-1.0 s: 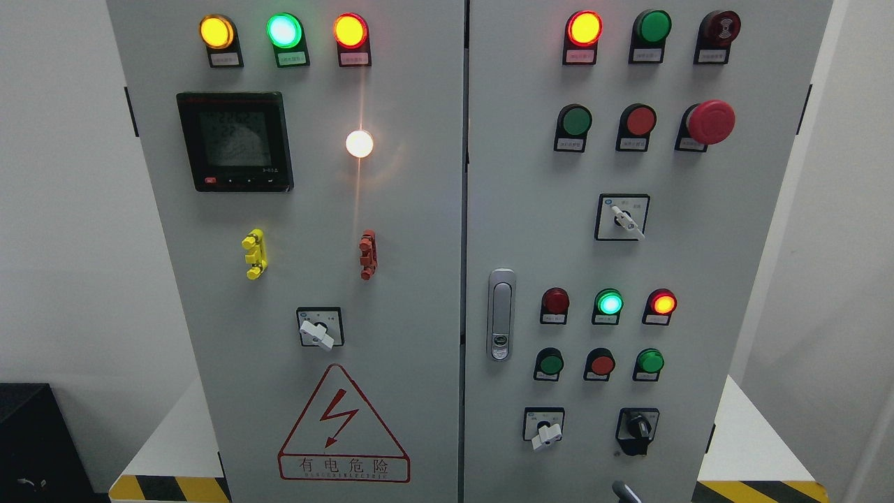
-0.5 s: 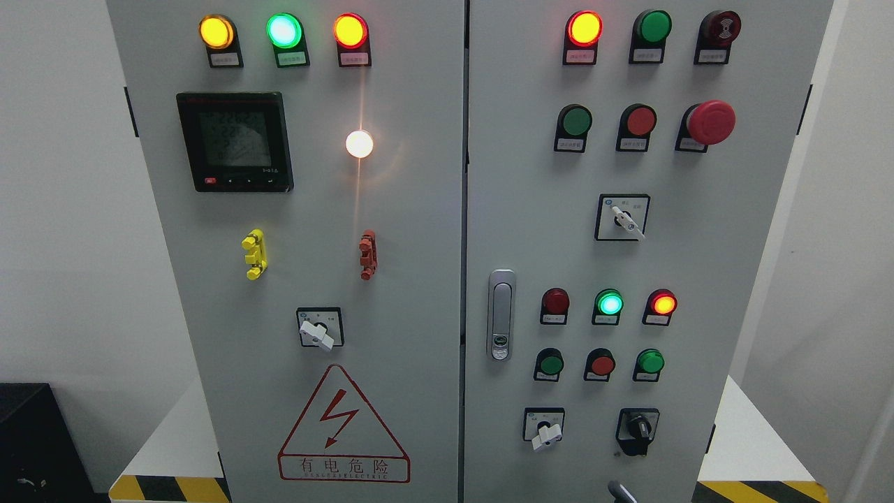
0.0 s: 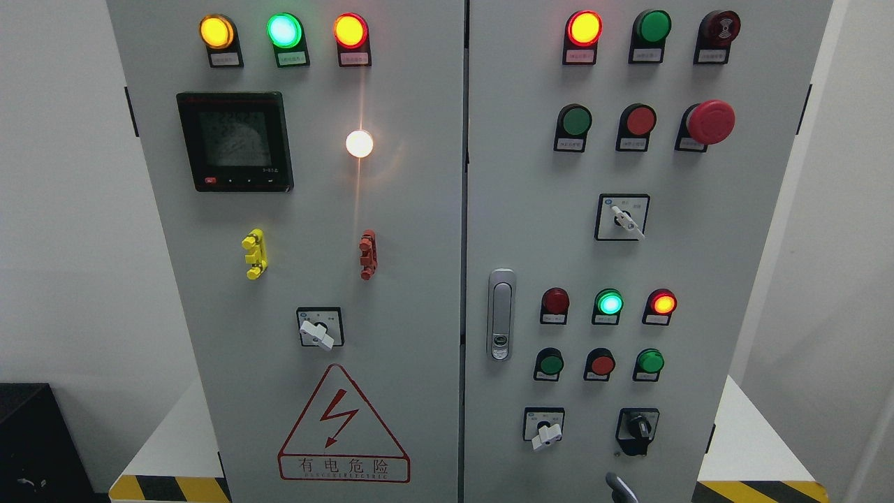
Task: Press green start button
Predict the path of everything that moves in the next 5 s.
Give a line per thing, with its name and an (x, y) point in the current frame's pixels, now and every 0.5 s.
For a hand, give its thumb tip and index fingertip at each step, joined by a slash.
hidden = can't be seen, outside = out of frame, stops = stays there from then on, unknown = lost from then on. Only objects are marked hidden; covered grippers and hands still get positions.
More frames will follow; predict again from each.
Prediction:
five-fingered robot hand: (574, 502)/(610, 476) (571, 502)/(612, 458) (568, 501)/(616, 430) (558, 488)/(606, 400) (548, 468)/(590, 388) (537, 451)/(574, 376) (524, 446)/(557, 368) (518, 442)/(550, 363) (514, 439)/(547, 361) (516, 438)/(547, 361) (521, 443)/(550, 366)

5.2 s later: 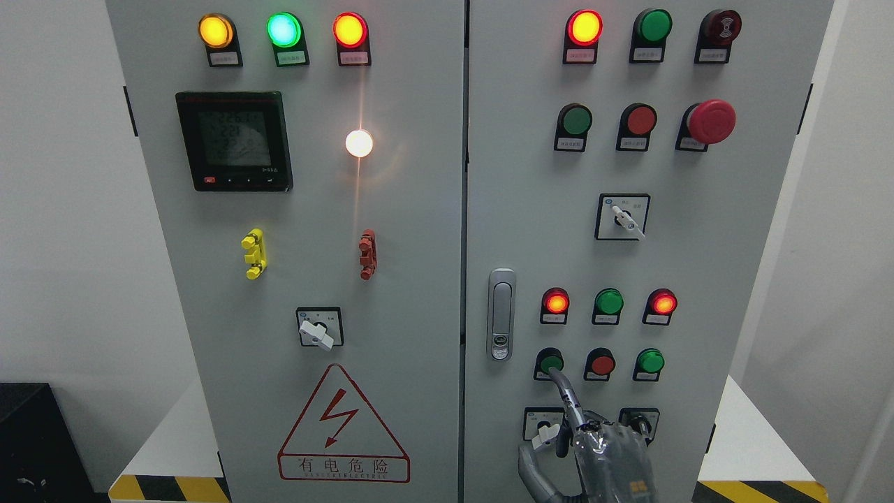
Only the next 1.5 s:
five-fingered robot hand: (524, 446)/(552, 369) (546, 461)/(575, 380) (569, 477)/(598, 390) (583, 486)/(612, 397)

